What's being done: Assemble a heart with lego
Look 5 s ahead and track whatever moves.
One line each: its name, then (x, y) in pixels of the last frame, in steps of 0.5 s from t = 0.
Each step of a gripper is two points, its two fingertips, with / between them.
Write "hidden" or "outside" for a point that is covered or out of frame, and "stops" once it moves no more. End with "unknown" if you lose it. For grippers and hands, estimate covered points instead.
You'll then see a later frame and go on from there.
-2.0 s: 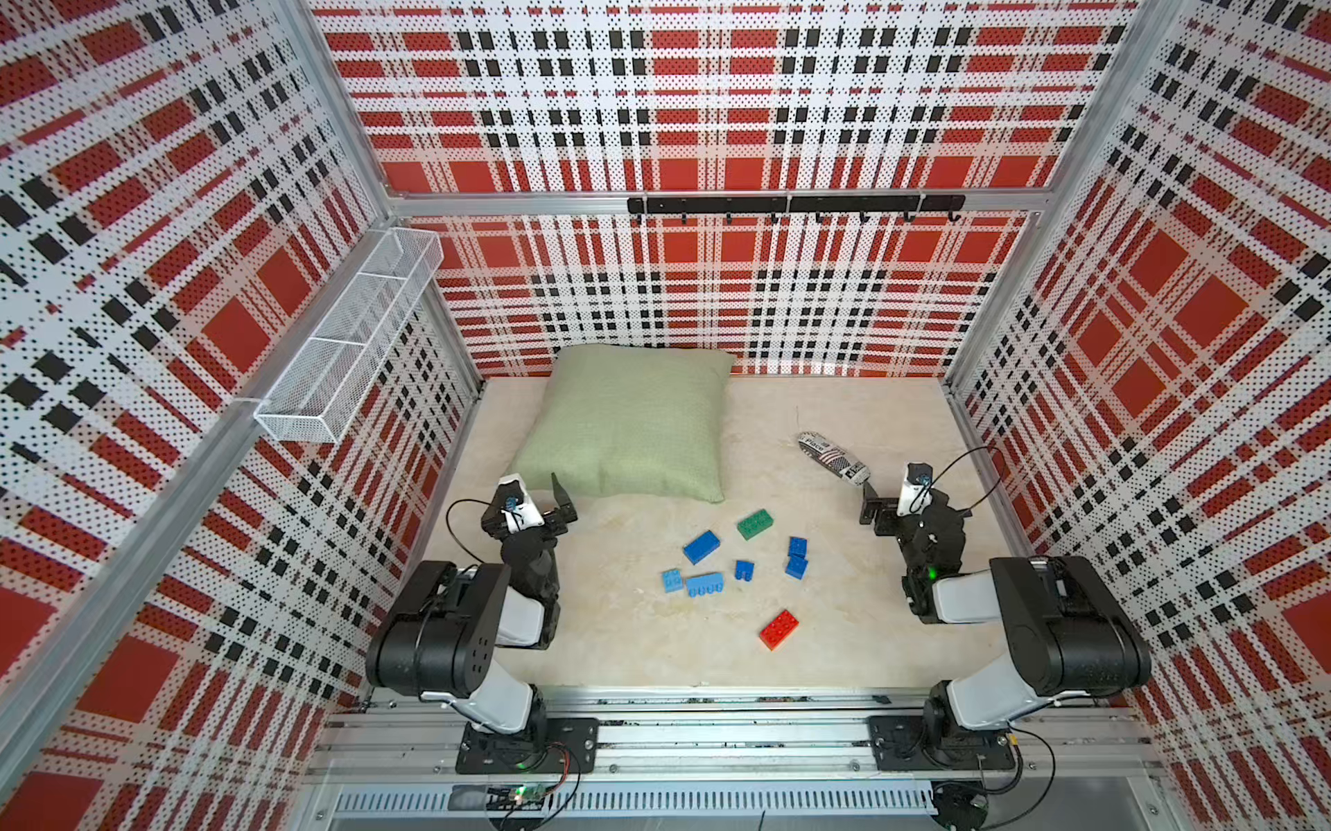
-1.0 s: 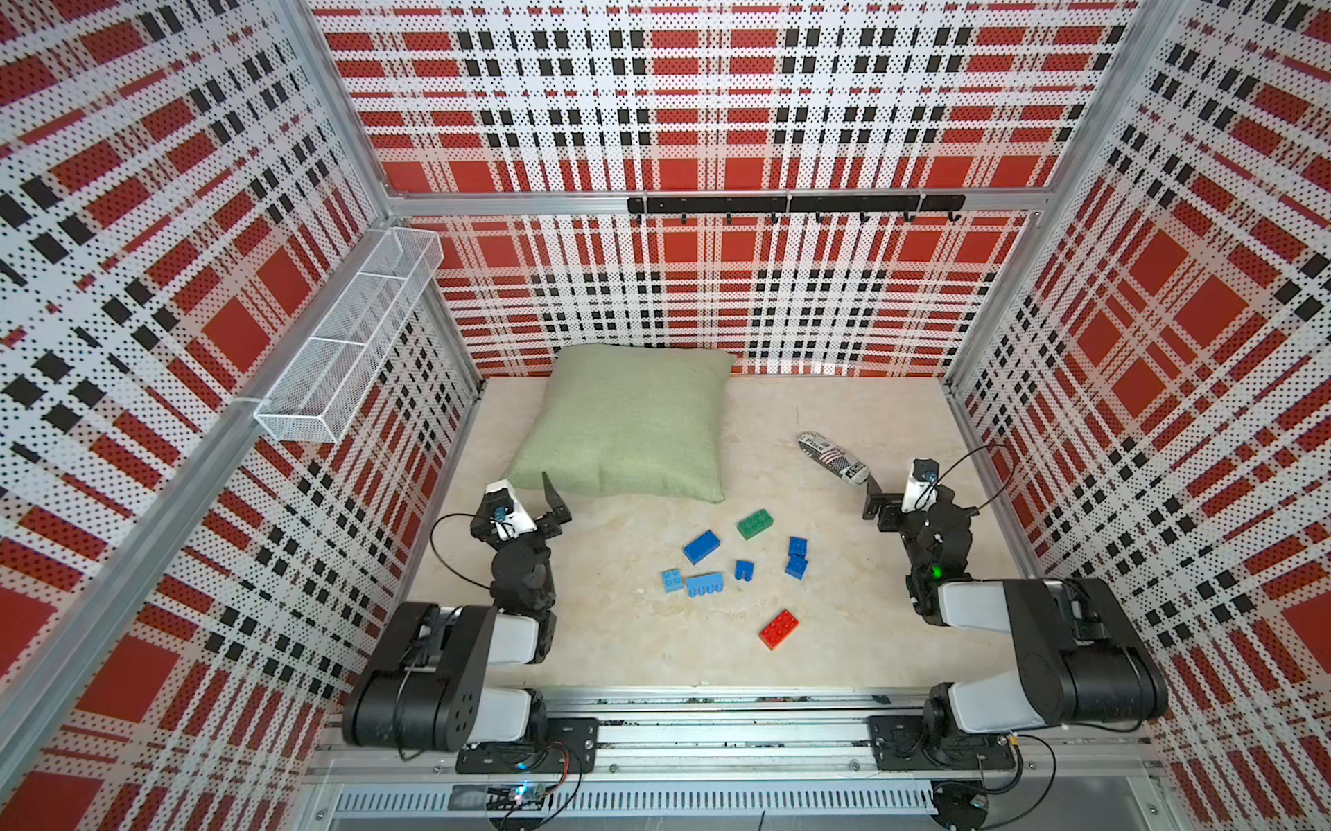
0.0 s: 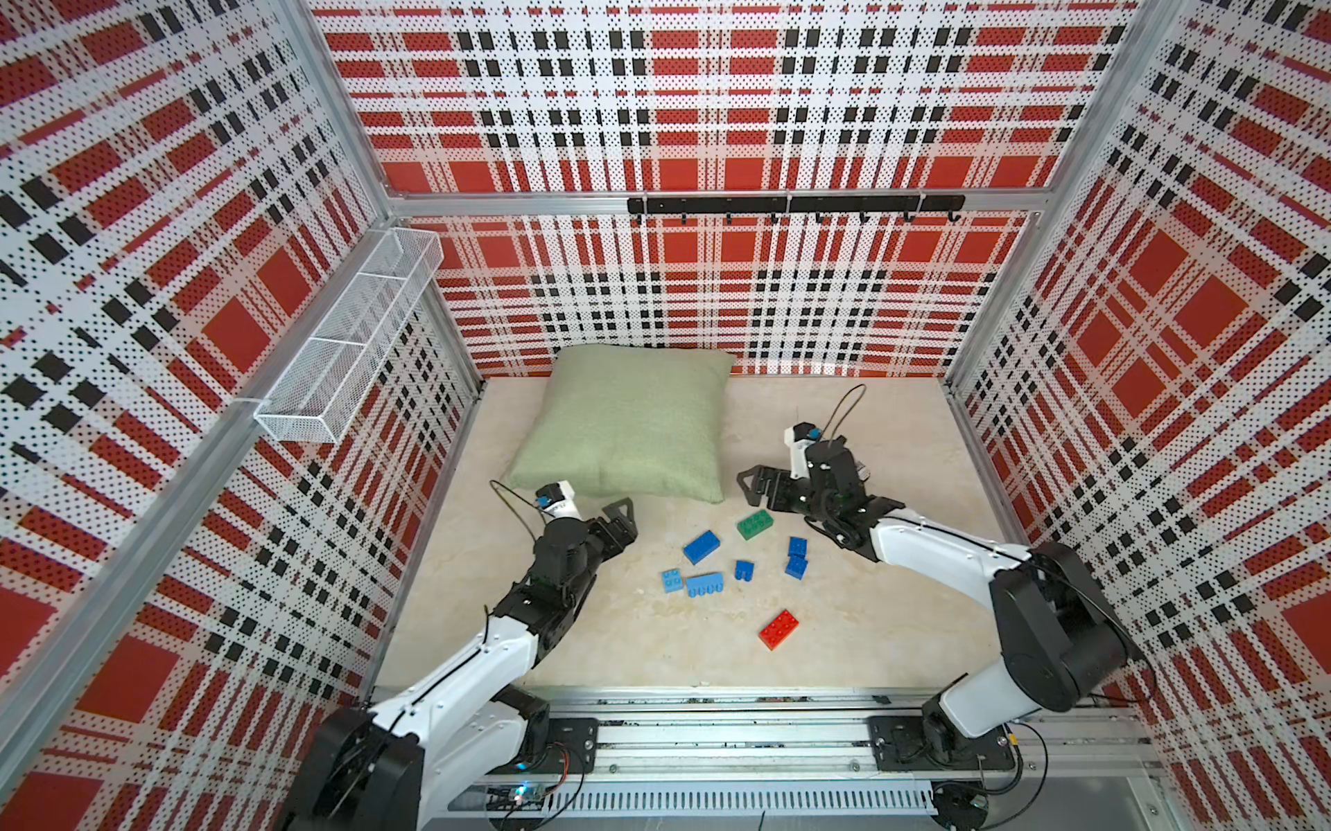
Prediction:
robot's left gripper: (596, 521)/(629, 502) (651, 554)/(678, 544) (653, 553)/(680, 544) (667, 547)/(693, 540) (690, 553)/(713, 548) (698, 541)/(720, 537) (682, 539)/(705, 535) (677, 535)/(701, 531) stops
robot's right gripper: (738, 478)/(777, 483) (690, 520)/(716, 522) (678, 527)/(701, 528) (705, 545)/(725, 547) (712, 546)/(729, 549) (722, 544)/(742, 547) (727, 560)/(756, 557) (740, 571)/(760, 566) (745, 561)/(756, 561) (741, 554)/(755, 561) (756, 550)/(779, 558)

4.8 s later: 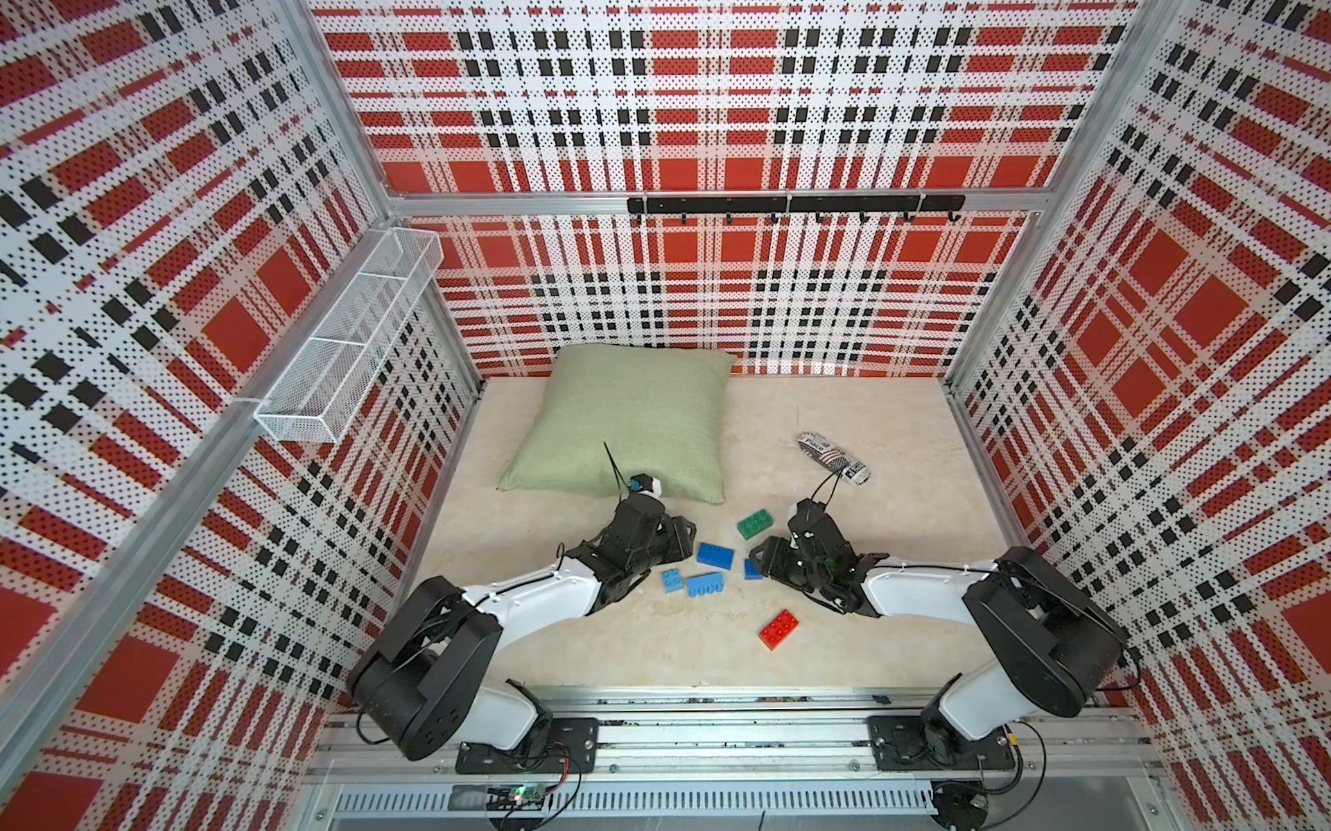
robot's left gripper: (669, 533)/(694, 528) (665, 535)/(690, 530) (662, 553)/(688, 548) (658, 553)/(684, 548) (654, 548)/(682, 543) (658, 550)/(686, 545) (659, 558)/(687, 554) (659, 563)/(687, 560) (665, 567)/(694, 563) (697, 577)/(724, 573) (705, 564)/(732, 562)
robot's right gripper: (751, 555)/(770, 563) (756, 531)/(783, 535) (775, 593)/(806, 588) (788, 645)/(817, 637) (745, 615)/(783, 603) (747, 613)/(789, 597) (746, 609)/(785, 588) (747, 611)/(776, 592) (752, 609)/(767, 599) (773, 587)/(789, 581) (767, 590)/(783, 584)

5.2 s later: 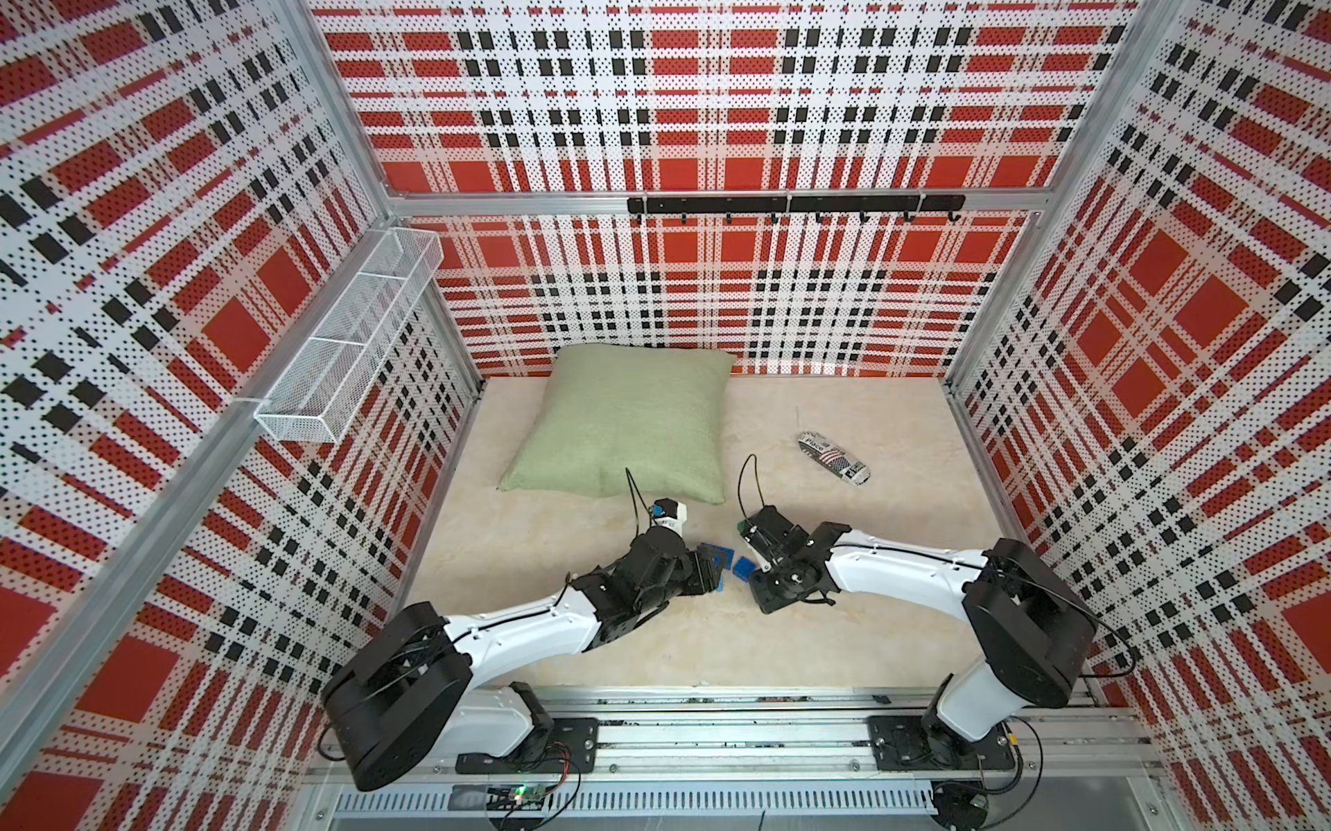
robot's left gripper: (697, 559)/(724, 556) (701, 544)/(727, 542) (727, 560)/(754, 561) (719, 546)/(747, 546) (681, 533)/(710, 531) (660, 537)/(688, 533) (654, 537)/(681, 532) stops
robot's right gripper: (757, 598)/(773, 592) (758, 580)/(773, 573) (777, 578)/(794, 572) (780, 578)/(797, 573) (743, 564)/(758, 556) (742, 573)/(753, 560) (746, 574)/(756, 561) (738, 575)/(748, 561) (742, 572)/(752, 559) (746, 575)/(756, 562) (753, 577)/(762, 563)

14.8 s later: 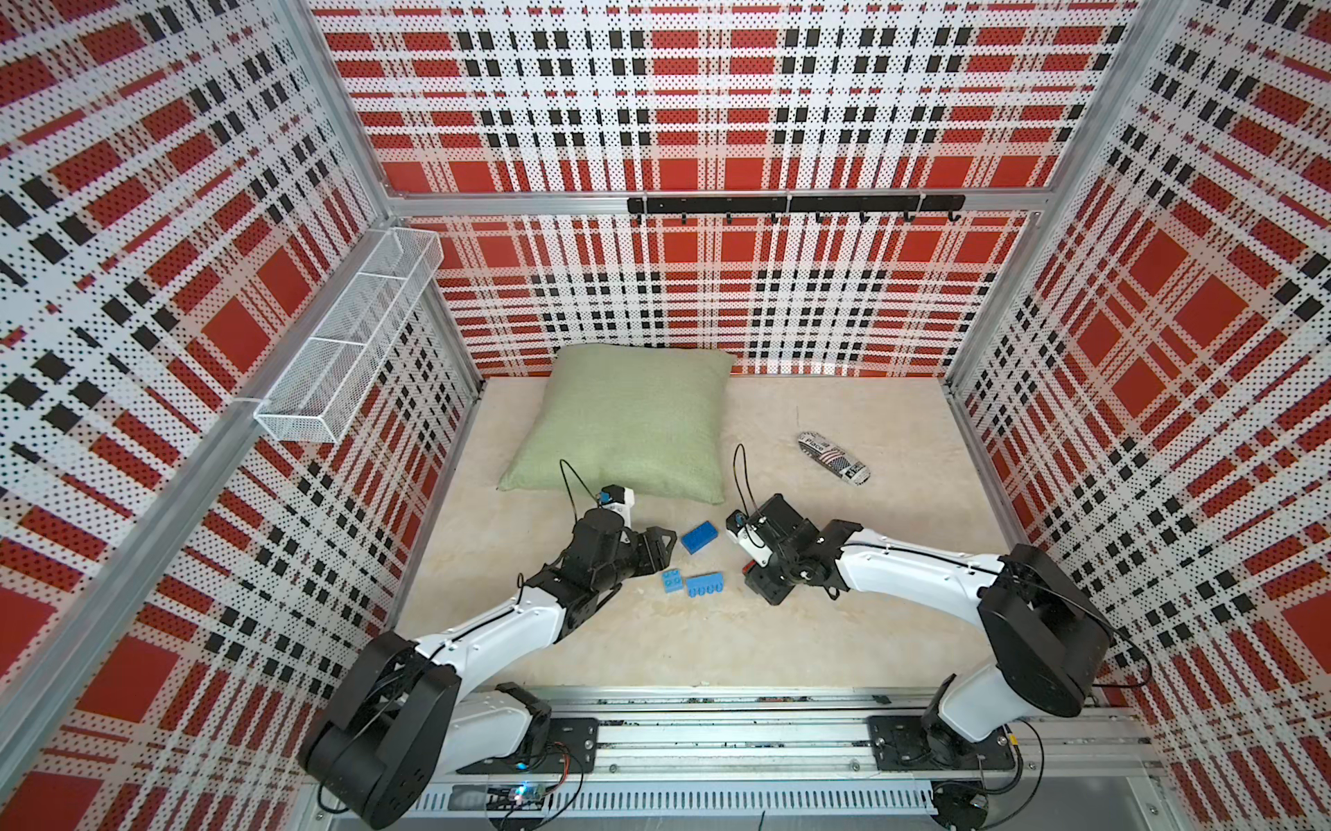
robot's right gripper: (751, 585)/(768, 566) (750, 580)/(762, 566) (750, 582)/(761, 569) (743, 581)/(755, 568) (738, 581)/(751, 570) (742, 592)/(758, 578) (737, 567)/(765, 550) (723, 546)/(754, 533) (702, 552)/(729, 525) (692, 541)/(714, 514) (687, 542)/(703, 521)

